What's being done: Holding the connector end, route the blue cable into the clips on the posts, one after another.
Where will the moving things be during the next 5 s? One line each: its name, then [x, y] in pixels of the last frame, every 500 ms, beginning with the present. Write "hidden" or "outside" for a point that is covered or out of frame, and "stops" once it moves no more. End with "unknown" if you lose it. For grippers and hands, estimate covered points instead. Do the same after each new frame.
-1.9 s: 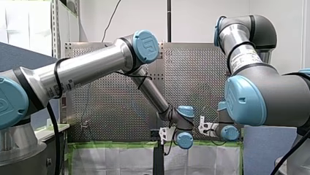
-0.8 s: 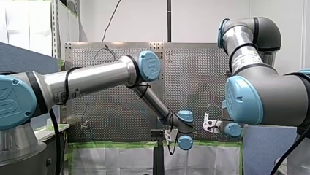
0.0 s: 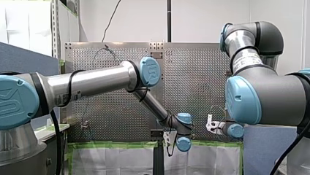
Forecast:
robot's left gripper: [185, 130] [185, 127] [186, 130] [189, 131] [190, 125] [189, 125] [185, 129] [187, 125] [183, 123] [181, 122] [179, 120]
robot's right gripper: [217, 127] [217, 128] [215, 126] [214, 123] [214, 121] [213, 120] [211, 119] [210, 118] [210, 116] [210, 114] [212, 118]

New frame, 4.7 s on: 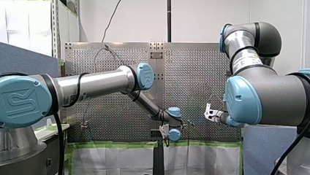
robot's left gripper: [180, 121] [179, 119] [180, 119] [180, 123] [183, 123] [184, 134] [187, 132] [189, 128] stops
robot's right gripper: [211, 114] [212, 120] stops

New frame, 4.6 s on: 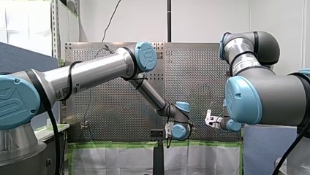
robot's left gripper: [190, 127] [190, 129] [192, 122] [190, 111] [184, 106] [179, 100] [170, 94] [159, 86] [151, 83] [145, 81] [138, 88]
robot's right gripper: [212, 122] [212, 122] [212, 123] [211, 123] [211, 123] [211, 124] [211, 124] [211, 124] [210, 123] [210, 119] [210, 107]

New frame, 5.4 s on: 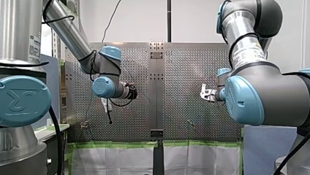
blue cable: [143, 96] [146, 90] stops
robot's right gripper: [209, 98] [212, 87] [213, 75] [219, 73] [219, 77] stops

